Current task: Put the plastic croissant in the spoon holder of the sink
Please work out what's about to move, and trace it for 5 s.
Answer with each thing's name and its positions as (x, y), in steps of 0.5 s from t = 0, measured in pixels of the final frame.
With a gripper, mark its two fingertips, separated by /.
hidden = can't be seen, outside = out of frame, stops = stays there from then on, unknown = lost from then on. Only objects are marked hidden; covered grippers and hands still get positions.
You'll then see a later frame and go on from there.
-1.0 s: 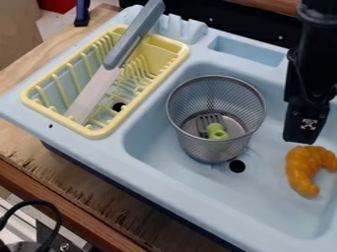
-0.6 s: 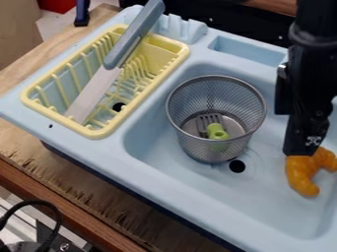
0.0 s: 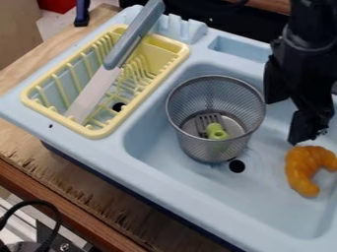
orange plastic croissant: (309, 168) (309, 170) (309, 168) (306, 167) (293, 172) (293, 172) (292, 177) (298, 140) (274, 90) (243, 58) (229, 35)
black robot gripper: (275, 102)/(298, 143) (286, 116)/(308, 156) (299, 131)/(320, 172) (296, 131)/(317, 175) (292, 155)/(309, 187) (297, 158)/(307, 181) (300, 162)/(310, 185) (303, 121)/(316, 146) (273, 69)/(292, 94) (232, 43)/(258, 56) (209, 24)/(242, 32)

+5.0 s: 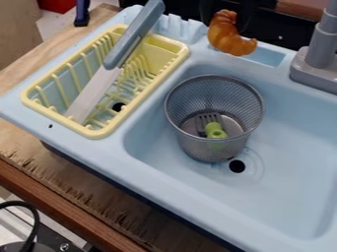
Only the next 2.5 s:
orange plastic croissant: (229, 35) (238, 32) (245, 35) (249, 44) (244, 46) (239, 45)
black robot gripper: (209, 24)/(242, 32) (219, 23)/(249, 30) (224, 26)/(256, 33) (223, 35)/(261, 43) (219, 34)/(263, 44) (215, 31)/(265, 43)

